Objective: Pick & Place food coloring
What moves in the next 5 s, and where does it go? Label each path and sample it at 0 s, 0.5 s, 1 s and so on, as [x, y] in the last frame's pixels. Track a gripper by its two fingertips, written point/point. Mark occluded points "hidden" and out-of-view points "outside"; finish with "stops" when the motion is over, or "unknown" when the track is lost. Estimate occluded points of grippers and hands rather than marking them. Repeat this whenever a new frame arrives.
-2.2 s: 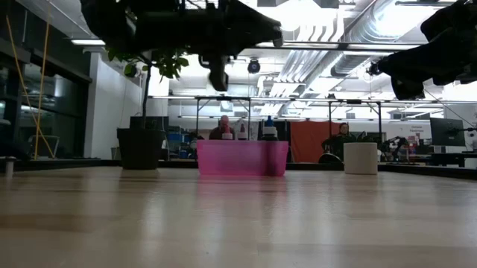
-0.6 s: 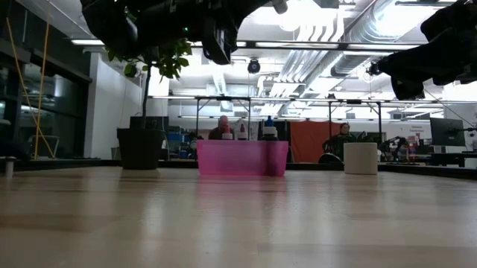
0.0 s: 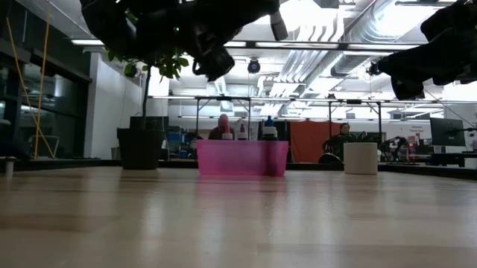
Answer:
small food coloring bottle: [277, 26] [264, 54] [236, 83] [236, 106] [236, 120] [236, 134] [236, 146] [237, 148] [237, 150] hidden hidden
pink plastic tub: [242, 158] [242, 158] [242, 158] [242, 158] [242, 158] [243, 158] [243, 158] [245, 158] [248, 158] [252, 158] [256, 158]
blue-capped bottle: [270, 148] [270, 148] [270, 148] [270, 148] [270, 148] [270, 148] [270, 148] [271, 148] [274, 148] [278, 148] [281, 148]
robot's left gripper: [265, 10]/[266, 9] [255, 38]/[256, 38] [228, 68]/[230, 68] [230, 93]/[230, 93] [227, 106]/[227, 107] [221, 122]/[222, 123] [232, 129]/[232, 130] [232, 127]/[232, 128] [232, 123]/[233, 125] [236, 106]/[237, 108] [245, 86]/[245, 86]

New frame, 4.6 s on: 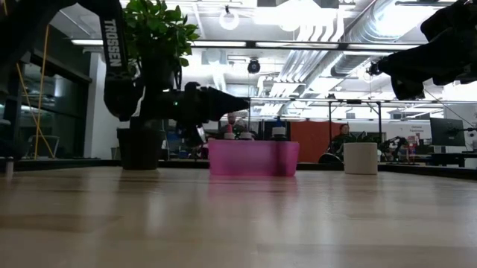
robot's left gripper: [238, 101]/[239, 102] [246, 77]/[246, 77] outside outside outside outside outside outside outside [90, 6]/[90, 6] [101, 34]/[101, 34]

